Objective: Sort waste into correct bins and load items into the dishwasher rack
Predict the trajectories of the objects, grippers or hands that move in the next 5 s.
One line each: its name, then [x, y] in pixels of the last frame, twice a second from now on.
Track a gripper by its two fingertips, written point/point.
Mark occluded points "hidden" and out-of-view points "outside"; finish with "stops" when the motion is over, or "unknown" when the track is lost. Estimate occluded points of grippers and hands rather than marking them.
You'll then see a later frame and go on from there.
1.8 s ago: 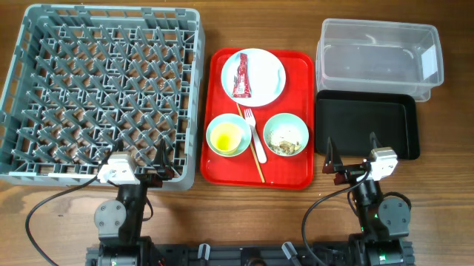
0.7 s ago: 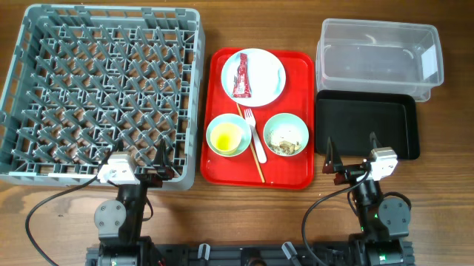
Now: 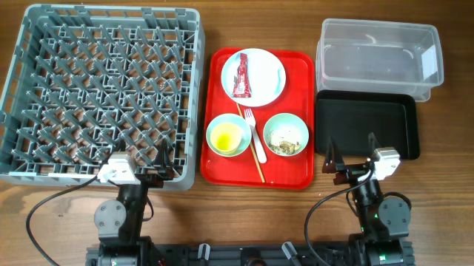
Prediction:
white paper napkin: [263, 76] [263, 76] [263, 76] [263, 76] [263, 76] [263, 76] [264, 76] [278, 50] [314, 59] [351, 68] [358, 69]
robot's left gripper: [124, 141]/[163, 141] [125, 148]/[163, 146] [126, 133]/[164, 127] [133, 132]/[169, 125] stops
robot's right gripper: [330, 137]/[368, 134] [329, 135]/[367, 132] [323, 113]/[361, 111] [315, 74]/[353, 68] [268, 56]/[308, 40] [253, 69]/[283, 65] [263, 82]/[277, 83] [288, 66]/[288, 66] [310, 24]/[338, 32] [237, 75]/[268, 70] [234, 49]/[268, 46]

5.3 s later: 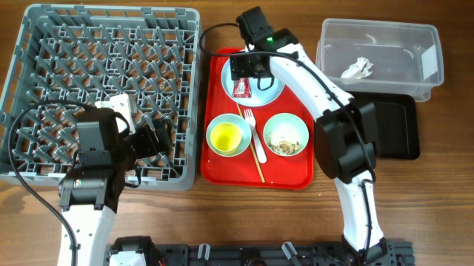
red wrapper: [242, 77] [242, 78] [314, 50] [335, 58] hidden hidden [336, 61] [336, 61] [336, 61] hidden [336, 61]
light green bowl: [286, 134] [286, 134] [286, 134] [286, 134] [286, 134] [286, 134] [286, 134] [287, 136] [294, 133] [319, 113] [342, 109]
robot's right gripper: [236, 71]/[261, 69] [243, 87]/[248, 87] [303, 47]/[303, 47] [325, 42]/[357, 52] [305, 84]/[339, 89] [272, 121]/[306, 121] [260, 126]/[285, 130] [259, 132]/[269, 135] [269, 134]/[270, 134] [292, 104]/[293, 104] [335, 100]/[335, 100]

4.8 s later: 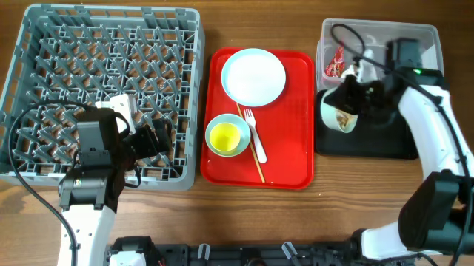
light green bowl: [339, 110] [345, 108] [355, 104] [351, 101] [347, 99] [300, 71] [259, 64] [250, 84] stops
robot's right gripper: [325, 101]/[326, 101] [348, 95]/[348, 95] [362, 91]/[361, 91] [362, 88]/[362, 88] [348, 98]/[348, 98] [288, 74]/[288, 74] [236, 81]/[236, 81] [234, 104]/[245, 100] [233, 118]/[254, 113] [237, 136]/[252, 135] [237, 142]/[244, 142]

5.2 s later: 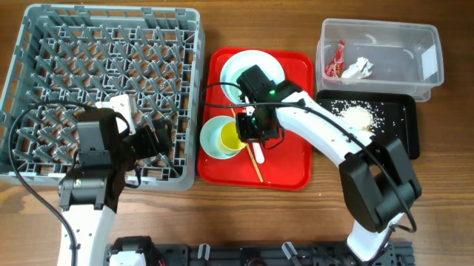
yellow cup: [233, 137] [233, 134] [230, 95] [220, 92] [211, 100] [207, 102] [204, 104] [203, 104] [199, 102] [176, 98] [131, 108]
robot's left gripper: [133, 131]/[169, 125] [133, 131]/[169, 125] [162, 111]/[192, 115] [190, 91]/[208, 114] [196, 92]/[209, 120] [201, 99]/[208, 124] [201, 99]/[208, 126] [201, 98]/[207, 123] [200, 98]/[206, 119] [170, 92]/[177, 103] [123, 123]/[138, 115]
robot's right gripper: [243, 139]/[246, 139] [244, 135]/[244, 135] [248, 89]/[249, 89] [233, 94]/[233, 94] [216, 109]/[216, 109] [211, 113]/[211, 113] [210, 109]/[210, 109] [210, 110]/[210, 110] [210, 109]/[210, 111] [219, 90]/[225, 95] [275, 105]/[293, 108]

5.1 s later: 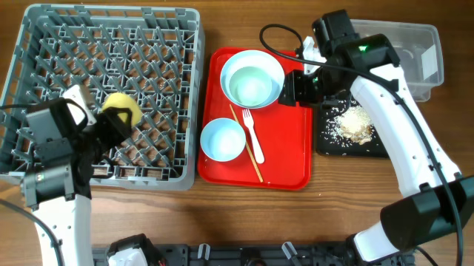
yellow cup: [121, 110] [116, 134] [122, 137] stops
light blue bowl: [223, 140] [223, 140] [223, 140] [223, 140] [223, 140] [223, 140] [202, 114] [162, 71] [144, 67] [128, 76] [123, 84]
robot's left gripper: [109, 124]/[126, 114] [108, 146]/[124, 135] [110, 149]/[140, 129] [184, 104]/[221, 109] [229, 138]/[254, 146] [243, 157]/[247, 159] [244, 120]/[244, 120] [166, 63]/[166, 63] [148, 65]/[148, 65] [117, 88]/[121, 80] [98, 77]/[113, 67]
robot's right gripper: [281, 100]/[299, 103] [294, 100]/[313, 103] [295, 104]/[315, 107] [315, 92]/[352, 101] [324, 96]/[364, 108] stops

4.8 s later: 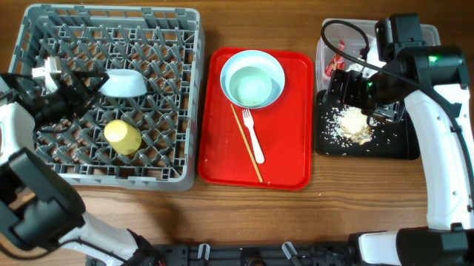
light green bowl: [250, 86] [250, 86] hidden [250, 86] hidden [184, 38] [175, 39] [158, 50] [147, 55] stops
robot's left gripper: [102, 93]/[110, 78] [161, 55]/[193, 55] [253, 69]/[284, 83] [252, 91]/[266, 97] [258, 93]/[258, 93] [211, 40]/[211, 40] [175, 32]/[175, 32] [146, 39]/[149, 34] [111, 46]/[116, 32] [167, 76]/[195, 64] [217, 122]/[253, 116]
robot's right gripper: [325, 99]/[364, 111] [348, 94]/[386, 113] [352, 96]/[389, 115] [352, 98]/[389, 116] stops

